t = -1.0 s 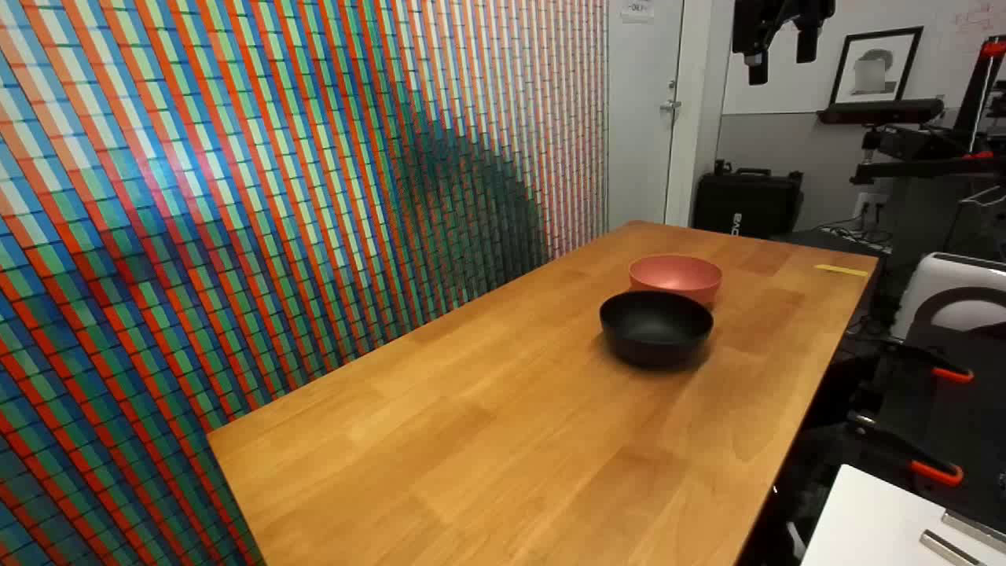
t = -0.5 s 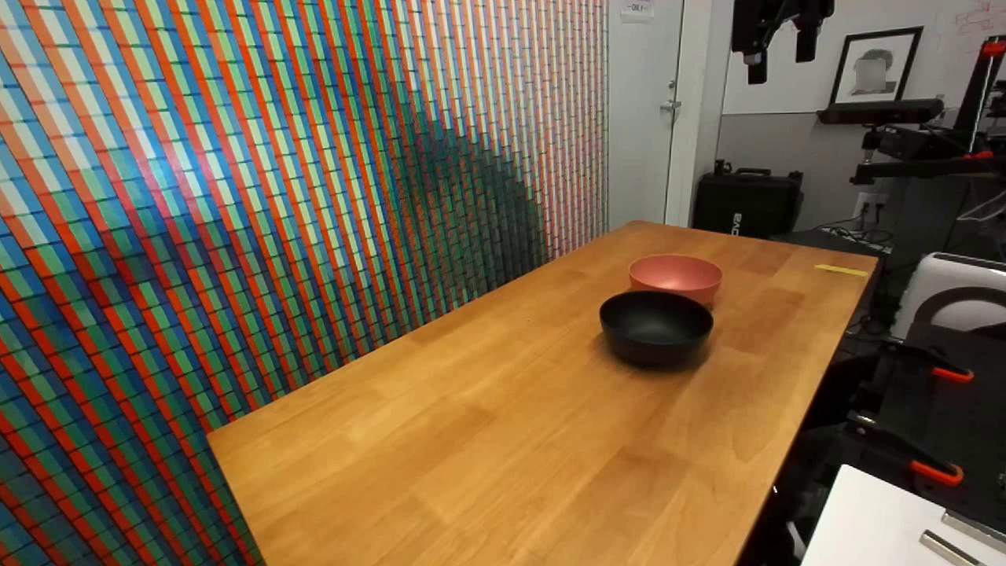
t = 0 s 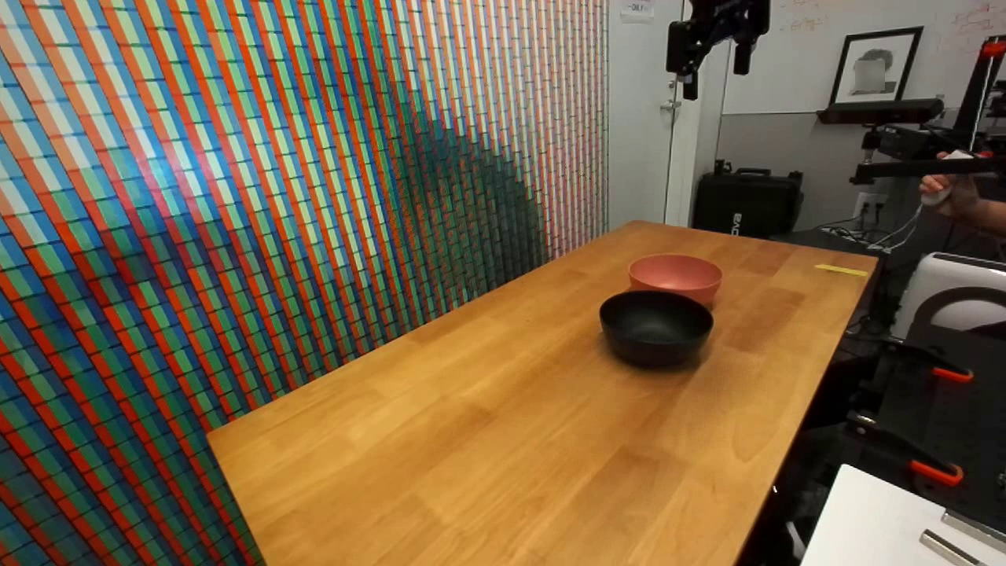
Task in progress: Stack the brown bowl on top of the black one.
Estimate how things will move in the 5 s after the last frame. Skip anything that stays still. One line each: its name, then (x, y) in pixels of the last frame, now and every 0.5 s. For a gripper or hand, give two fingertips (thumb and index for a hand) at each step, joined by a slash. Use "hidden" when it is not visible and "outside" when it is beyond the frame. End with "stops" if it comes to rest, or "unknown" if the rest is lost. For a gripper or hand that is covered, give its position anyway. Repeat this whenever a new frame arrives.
reddish-brown bowl: (676, 280) (676, 280) (676, 280) (676, 280) (676, 280) (680, 281) (689, 281) (703, 279) (715, 275) (692, 242) (682, 240)
human hand: (940, 156)/(923, 179) (912, 203)/(903, 223) (909, 194)/(900, 215) (920, 160)/(906, 185) (932, 181)/(915, 202) (945, 196)/(926, 214) (949, 204)/(932, 220) (948, 182)/(931, 201) (949, 152)/(931, 174) (966, 117)/(949, 135) (974, 135)/(942, 152)
gripper: (736, 76)/(689, 100) (683, 144)/(643, 168) (672, 198)/(636, 224) (681, 222)/(646, 248) (683, 242)/(647, 269) (672, 265)/(632, 286) (681, 291)/(658, 303) (678, 300)/(676, 302) (674, 294)/(671, 295) (649, 254)/(647, 255) (638, 250)/(636, 251)

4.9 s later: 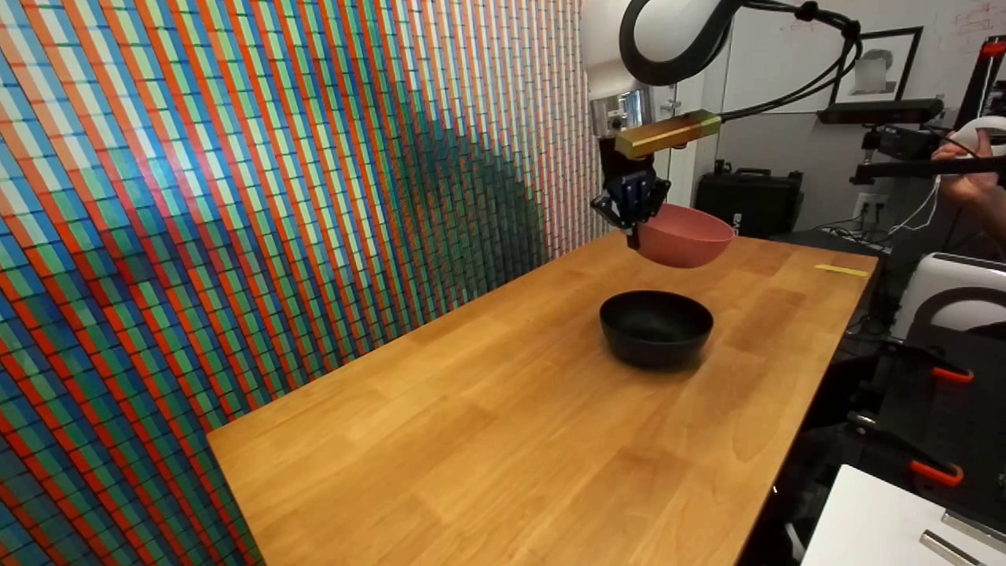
reddish-brown bowl: (682, 236) (681, 267) (670, 291) (660, 313) (662, 316) (664, 317) (664, 310) (658, 283) (657, 301) (659, 319) (659, 319)
human hand: (981, 132)/(946, 148) (932, 157)/(914, 182) (921, 161)/(904, 186) (914, 163)/(896, 186) (923, 154)/(902, 164) (930, 149)/(906, 152) (933, 146)/(905, 151) (933, 148)/(903, 152) (937, 149)/(904, 151) (950, 129)/(925, 137) (970, 99)/(957, 115)
gripper: (638, 247)/(636, 248) (638, 277)/(636, 278) (625, 311)/(622, 312) (616, 329)/(613, 331) (614, 332)/(611, 334) (614, 336)/(610, 338) (619, 331)/(615, 333) (615, 294)/(612, 295) (624, 279)/(608, 289) (646, 252)/(610, 277) (681, 187)/(651, 220)

